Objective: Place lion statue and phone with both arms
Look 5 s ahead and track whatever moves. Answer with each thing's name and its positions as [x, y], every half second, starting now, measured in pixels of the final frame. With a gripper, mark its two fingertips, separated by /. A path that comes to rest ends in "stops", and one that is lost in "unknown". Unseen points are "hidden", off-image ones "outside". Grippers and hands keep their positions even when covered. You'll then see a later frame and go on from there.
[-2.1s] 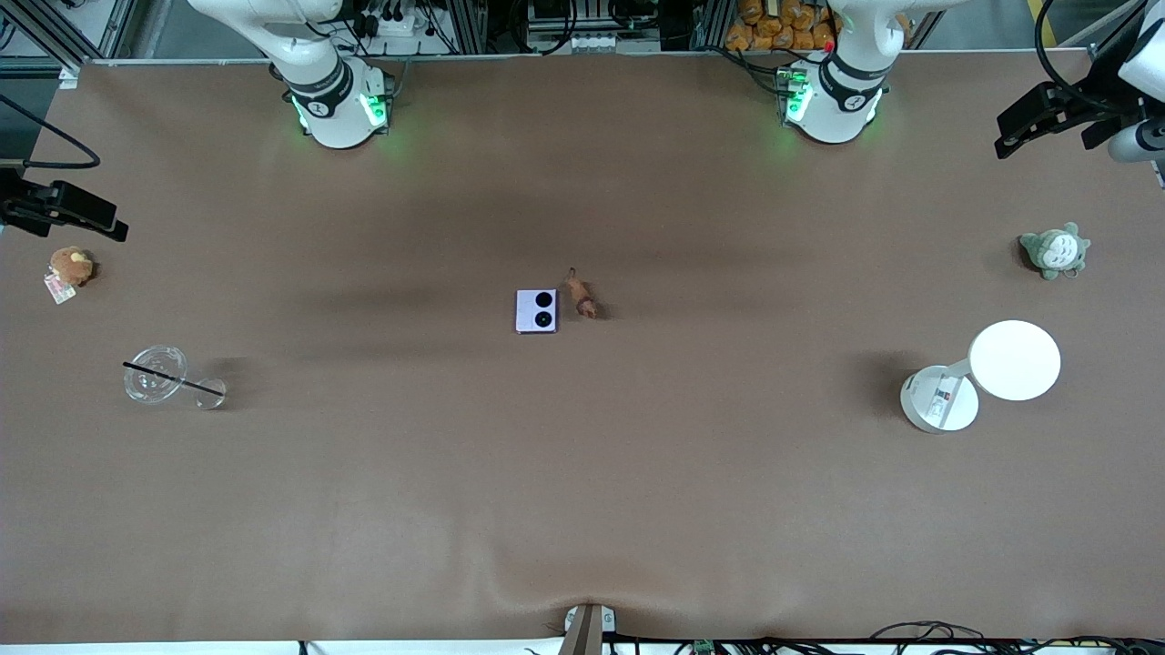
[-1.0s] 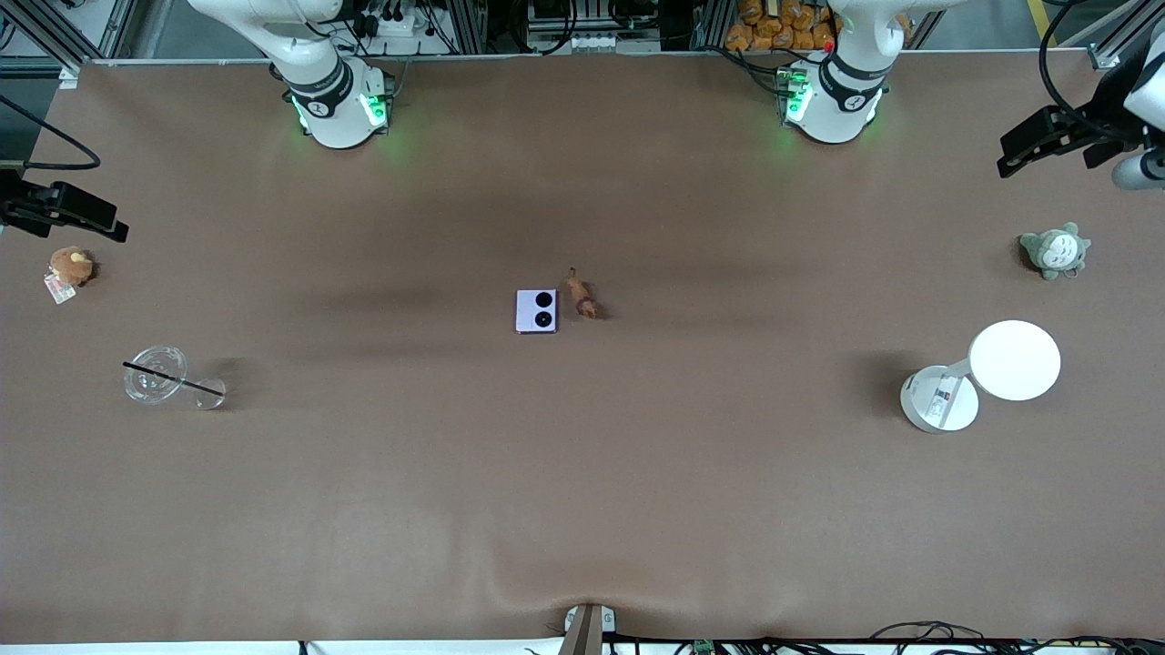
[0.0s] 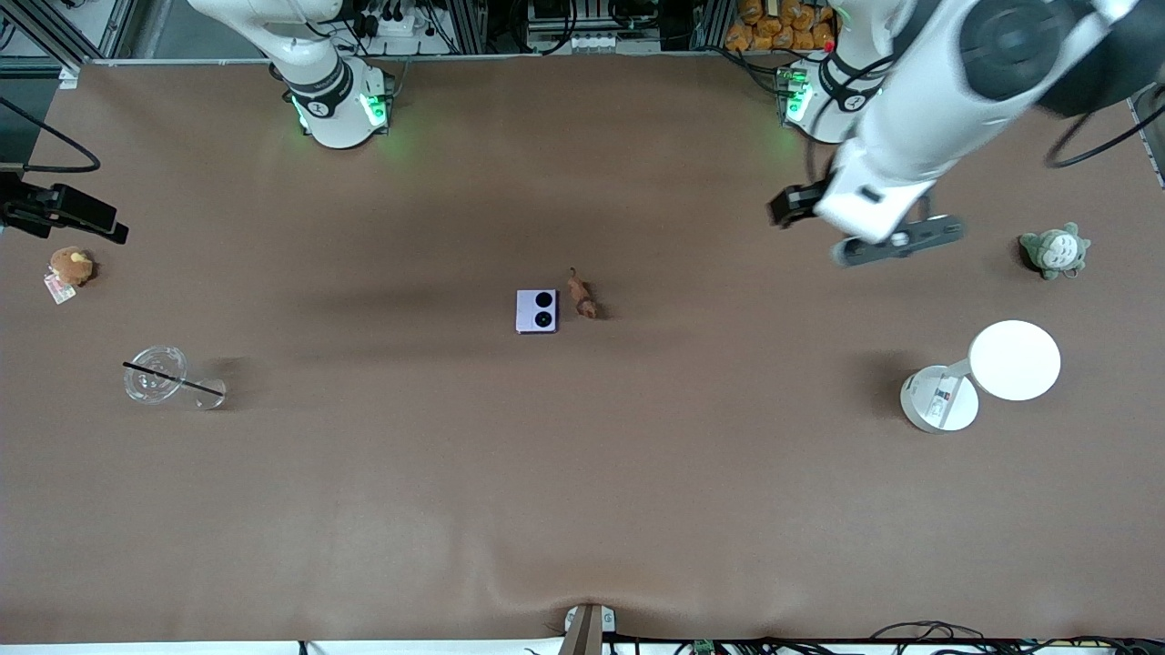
robot's left gripper: [784, 224]/[850, 207] [651, 254]/[709, 236] [583, 284]/[631, 264] [557, 296]/[601, 274] [554, 314]/[595, 292] [567, 316]/[592, 303] [576, 323]/[591, 315] [654, 360]/[671, 352] [752, 385]/[769, 377] [800, 407]/[818, 401] [833, 414]/[851, 411]
robot's right gripper: [52, 231]/[123, 236] [52, 232]/[123, 237] [52, 232]/[123, 237] [52, 232]/[124, 237] [54, 234]/[125, 239] [56, 234]/[126, 240] [56, 234]/[127, 241] [150, 274]/[214, 278] [249, 296]/[309, 299] [381, 323]/[435, 320] [463, 339]/[513, 335]

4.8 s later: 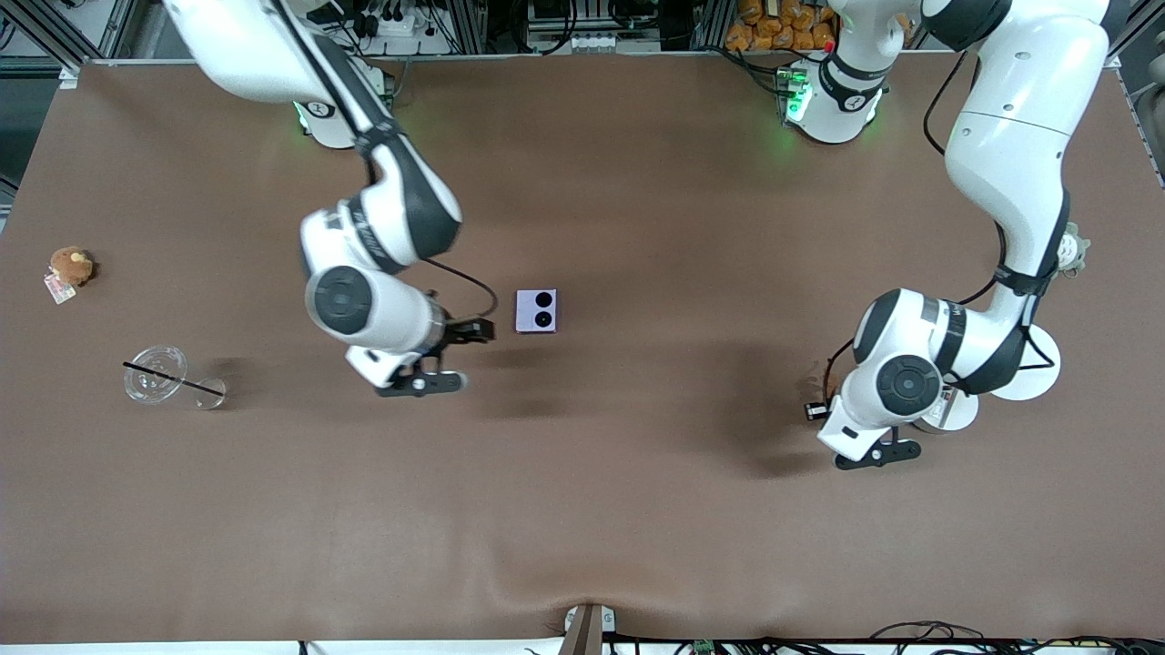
lavender folded phone: [535, 311] [535, 311] [535, 311] [535, 311] [535, 311] [535, 311] [528, 314] [432, 358] [330, 362] [281, 357] [280, 353]
robot's left gripper: [826, 414]/[845, 410] [851, 415]/[869, 414] [870, 415]/[889, 414] [870, 418]/[911, 415] [882, 403]/[943, 400] [889, 358]/[958, 353] [925, 300]/[1004, 295] [940, 253]/[1022, 248] [979, 215]/[1063, 210] [1001, 196]/[1080, 189] [1002, 187]/[1081, 180]
robot's right gripper: [432, 341]/[483, 336] [500, 324]/[547, 321] [508, 312]/[553, 309] [509, 307]/[554, 305] [512, 303]/[557, 301] [512, 305]/[557, 303] [515, 308]/[553, 306] [428, 346]/[469, 352] [306, 356]/[348, 360] [263, 346]/[303, 349] [263, 345]/[301, 349]

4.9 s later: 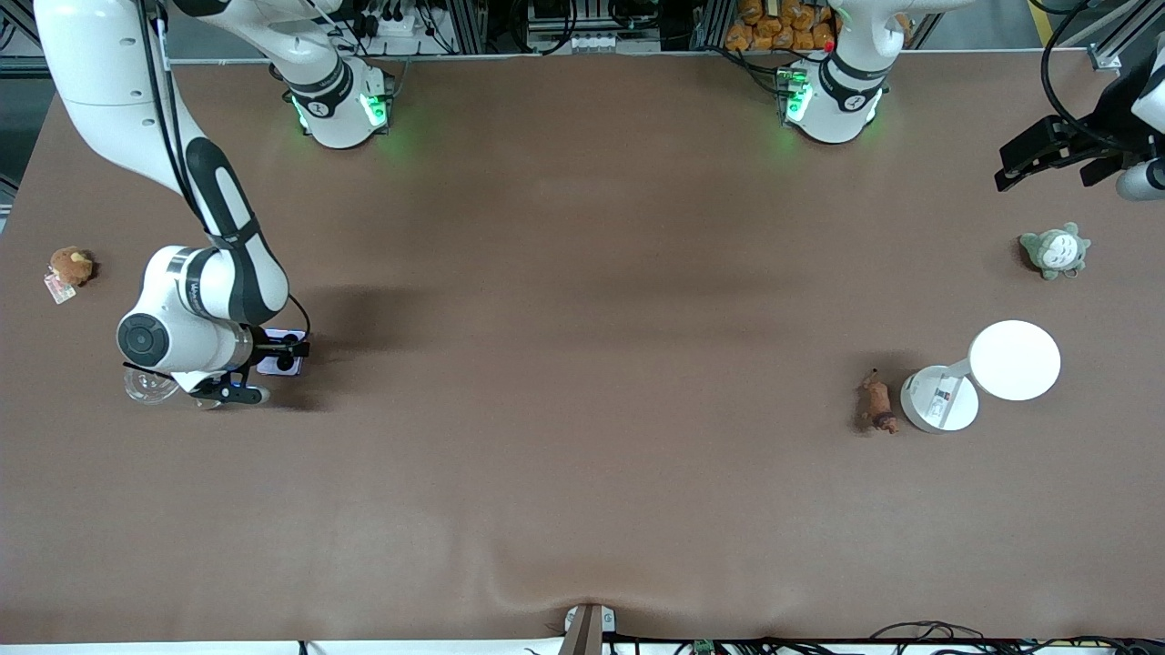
robot's left gripper: [1002, 187]/[1081, 180] [1001, 181]/[1080, 175] [1009, 182]/[1087, 174] [1010, 184]/[1087, 175] [1009, 186]/[1085, 177] [1009, 186]/[1085, 177] [1009, 186]/[1085, 177] [1011, 185]/[1088, 176] [1018, 183]/[1096, 174] [1015, 181]/[1093, 172] [975, 182]/[1054, 175]
robot's right gripper: [264, 345]/[302, 349] [256, 345]/[300, 349] [245, 350]/[291, 354] [217, 360]/[267, 364] [131, 327]/[192, 329] [72, 238]/[142, 237] [63, 207]/[133, 213] [57, 205]/[128, 211] [55, 205]/[127, 211] [52, 206]/[125, 212] [45, 206]/[119, 212]

